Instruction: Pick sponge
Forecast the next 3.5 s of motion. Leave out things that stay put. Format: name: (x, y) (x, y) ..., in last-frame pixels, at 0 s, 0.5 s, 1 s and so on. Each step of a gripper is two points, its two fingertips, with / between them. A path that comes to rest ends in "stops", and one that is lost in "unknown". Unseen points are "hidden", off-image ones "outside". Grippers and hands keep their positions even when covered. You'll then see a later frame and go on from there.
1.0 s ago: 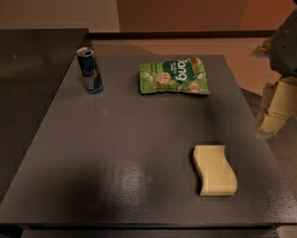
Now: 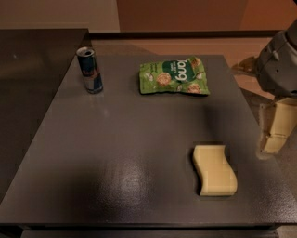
yellow sponge: (215, 171) (215, 171) (215, 171) (215, 170) (214, 170) (214, 170) (213, 153) (210, 124)
robot gripper: (231, 70)/(261, 158) (212, 96)/(263, 182) (201, 119)/(262, 204) (196, 135)/(257, 215) (196, 141)/(243, 205) (195, 147)/(230, 196) (194, 132)/(223, 177) (192, 103)/(220, 148)

